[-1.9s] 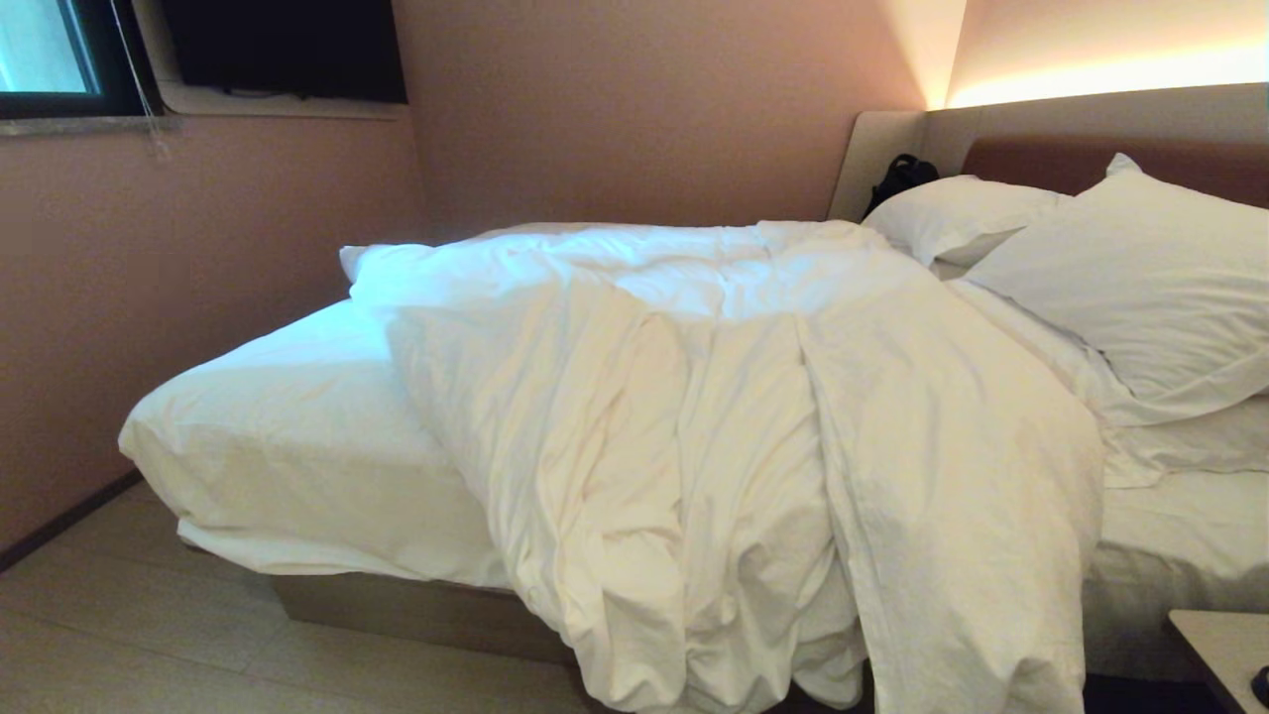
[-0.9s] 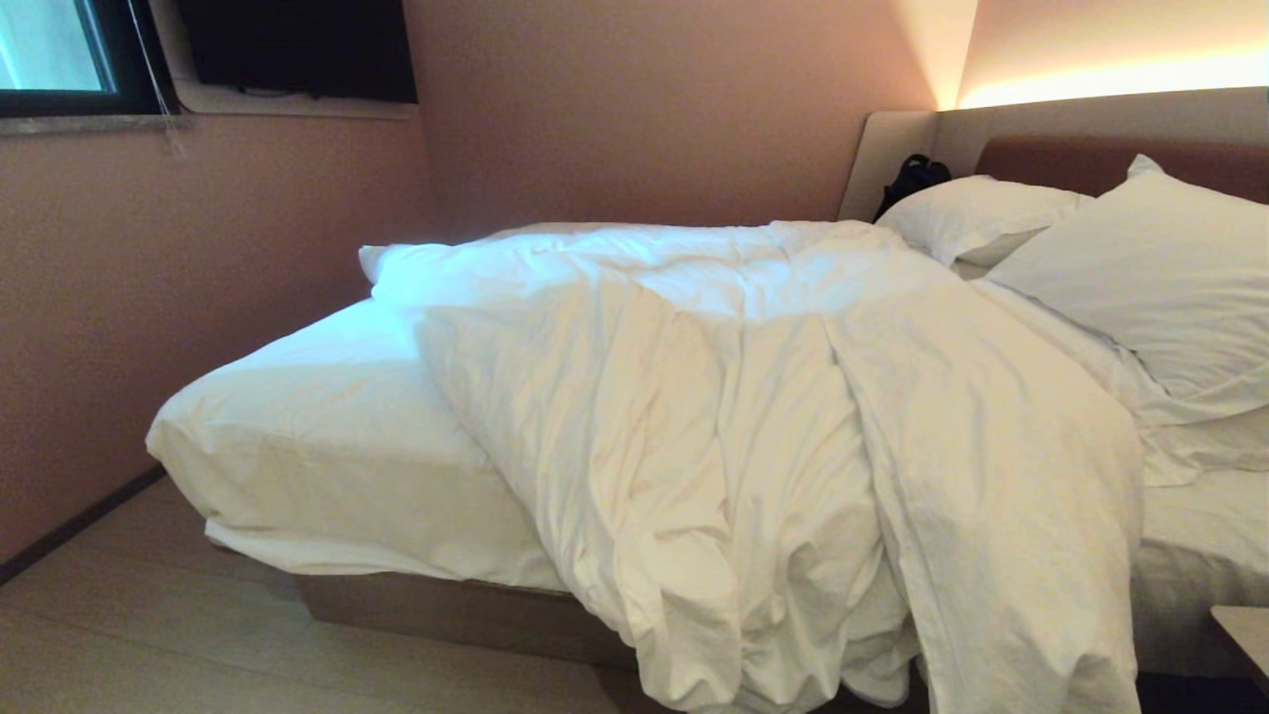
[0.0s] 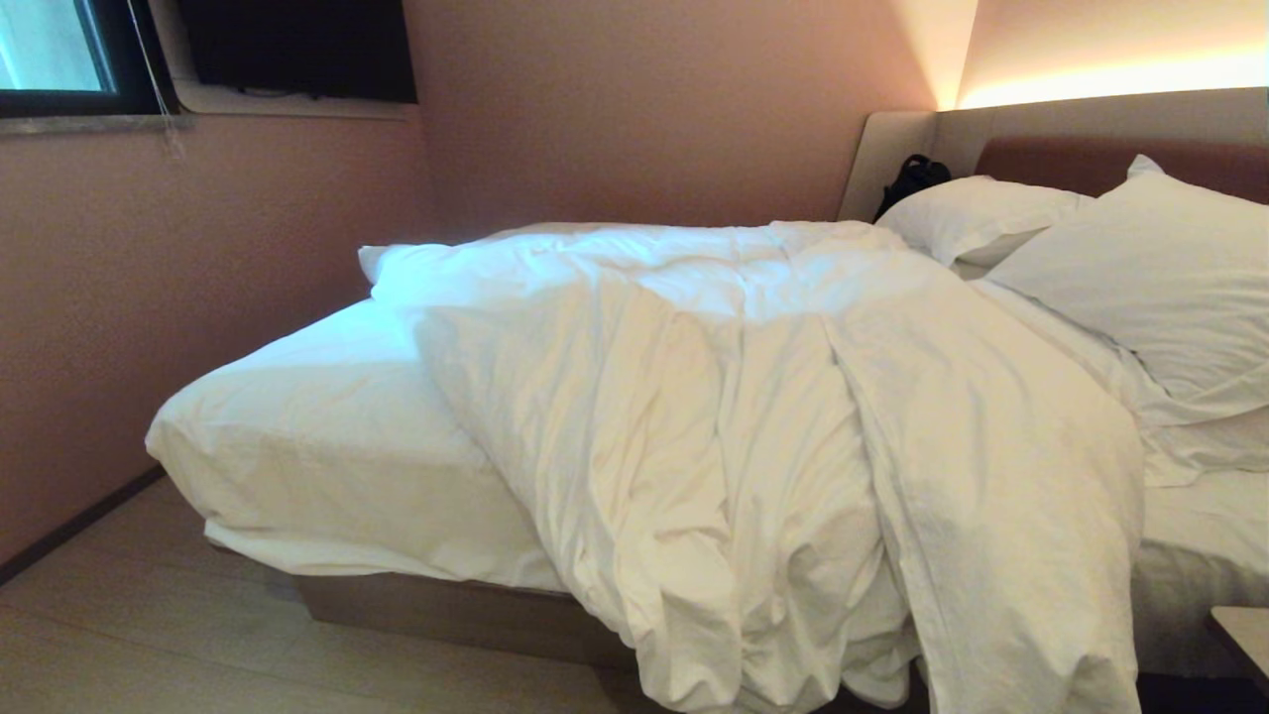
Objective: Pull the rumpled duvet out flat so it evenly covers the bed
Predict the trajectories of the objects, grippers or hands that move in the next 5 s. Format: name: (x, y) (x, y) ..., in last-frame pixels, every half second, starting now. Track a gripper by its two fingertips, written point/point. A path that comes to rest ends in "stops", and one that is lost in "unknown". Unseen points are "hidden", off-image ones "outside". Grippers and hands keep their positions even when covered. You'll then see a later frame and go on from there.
robot's right gripper: outside (1158, 412)/(1158, 412) (1194, 375)/(1194, 376) (1187, 477)/(1187, 477) (1144, 494)/(1144, 494) (1118, 505)/(1118, 506) (1115, 504)/(1128, 519) (1087, 504)/(1122, 537) (1051, 526)/(1096, 559) (1036, 540)/(1070, 562) (1059, 548)/(1060, 548)

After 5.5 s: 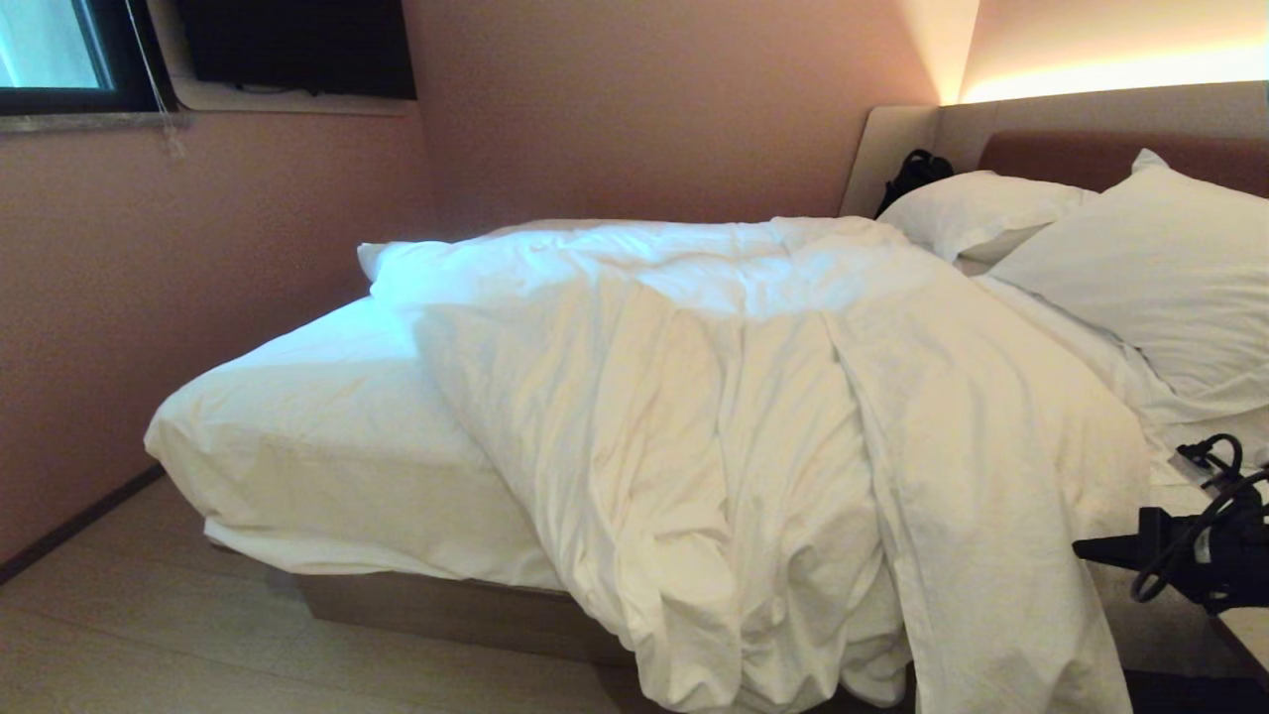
white duvet: (785, 448) (785, 448) (785, 448) (785, 448) (784, 448) (782, 448) (781, 448) (781, 448) (787, 448) (834, 448) (807, 441)
robot's right gripper: (1073, 535)/(1074, 535) (1093, 555)/(1093, 555) (1101, 519)/(1123, 528) (1081, 534)/(1123, 553) (1044, 555)/(1091, 567) (1023, 567)/(1075, 570) (1032, 565)/(1059, 565) (1046, 567)/(1046, 567) (1067, 536)/(1068, 536) (1048, 338)/(1049, 338) (903, 256)/(904, 257)

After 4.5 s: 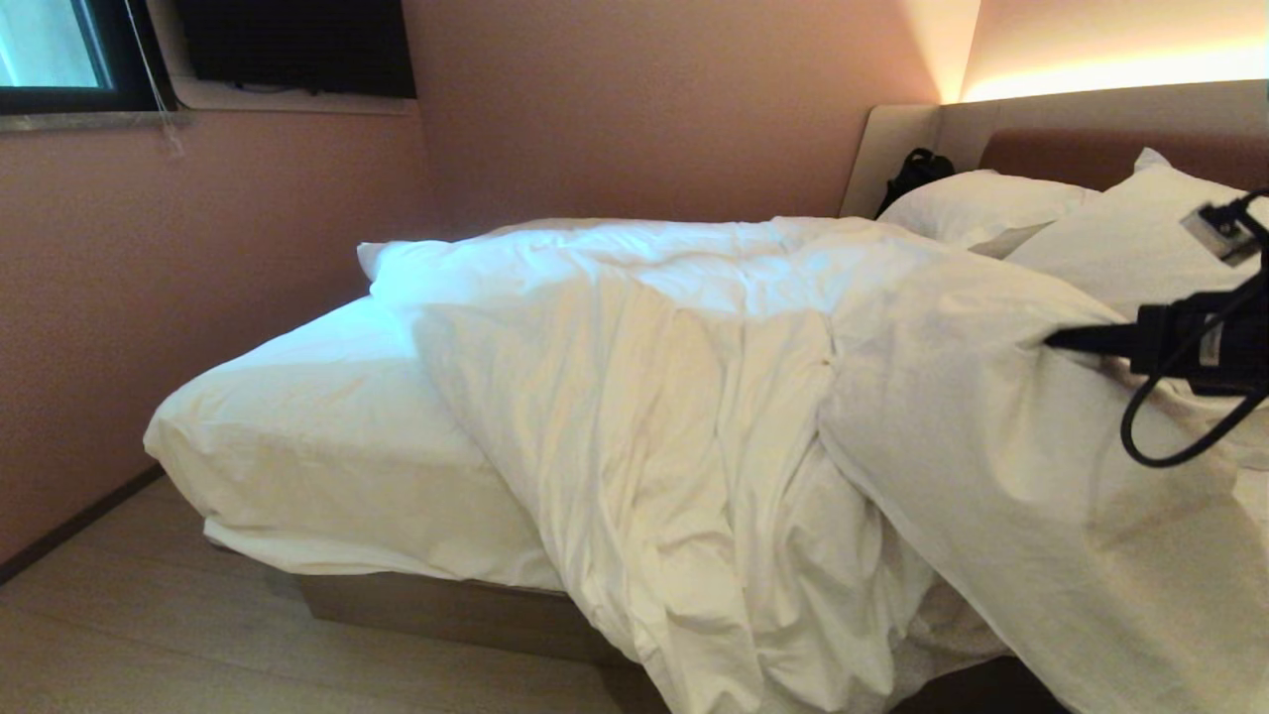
white duvet: (837, 448) (804, 440) (759, 433) (719, 428) (717, 426) (718, 427) stops
robot's right gripper: (1042, 323)/(1043, 323) (895, 255)/(896, 255) (835, 281)/(836, 281) (808, 361)/(809, 361) (800, 429)/(800, 429) (827, 423)/(828, 423) (815, 418)/(849, 428) (822, 417)/(886, 436) (849, 416)/(930, 438) (852, 444)/(934, 469) (830, 476)/(883, 492)

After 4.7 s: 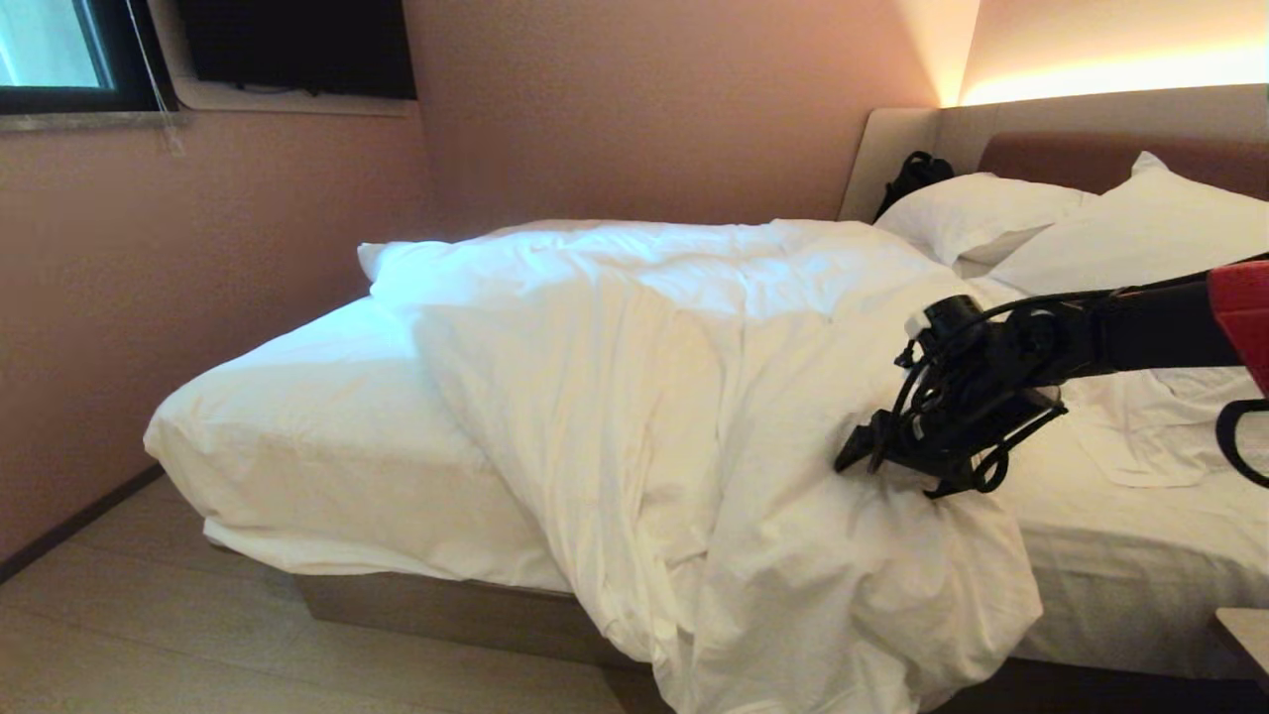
robot's right gripper: (837, 457)/(917, 482) (828, 474)/(862, 485) (838, 428)/(839, 429) (854, 347)/(855, 348) (867, 322)/(868, 323) (838, 357)/(838, 358) (800, 392)/(801, 393) (801, 435)/(802, 435) (798, 430)/(831, 436) (825, 366)/(885, 378) (885, 379)/(964, 381)

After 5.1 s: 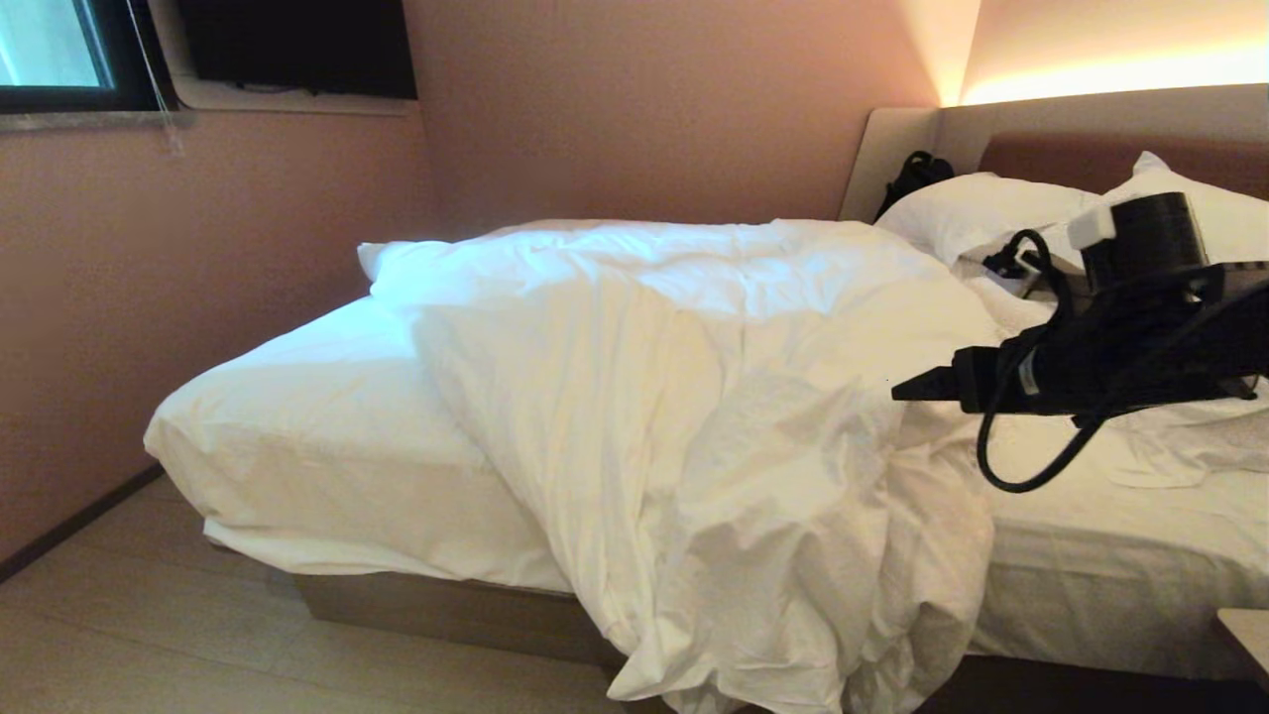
robot's right gripper: (895, 384)/(976, 383) (1003, 577)/(1090, 537) outside outside (918, 658)/(920, 655) (891, 674)/(921, 627) (887, 699)/(924, 629) (876, 701)/(913, 624) (870, 697)/(909, 621) (864, 682)/(905, 611) (866, 675)/(910, 607)

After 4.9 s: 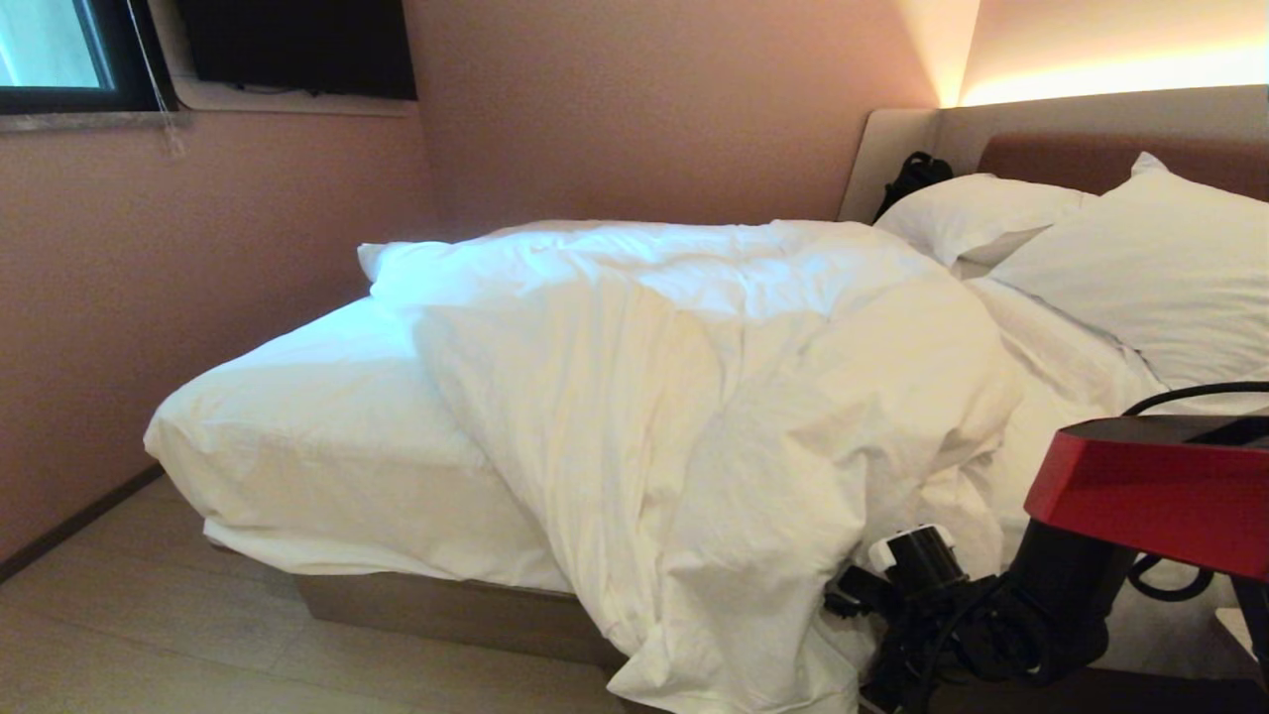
white duvet: (724, 424) (724, 424) (724, 425) (727, 427) (738, 433) (781, 444) (825, 458) (823, 458) (823, 458) (810, 455) (785, 450)
robot's right gripper: (864, 675)/(908, 607) (876, 662)/(909, 613) (894, 638)/(894, 637) (900, 631)/(900, 630) (972, 641)/(972, 641) (1094, 593)/(1094, 593) (1246, 594)/(1247, 594) outside outside outside outside

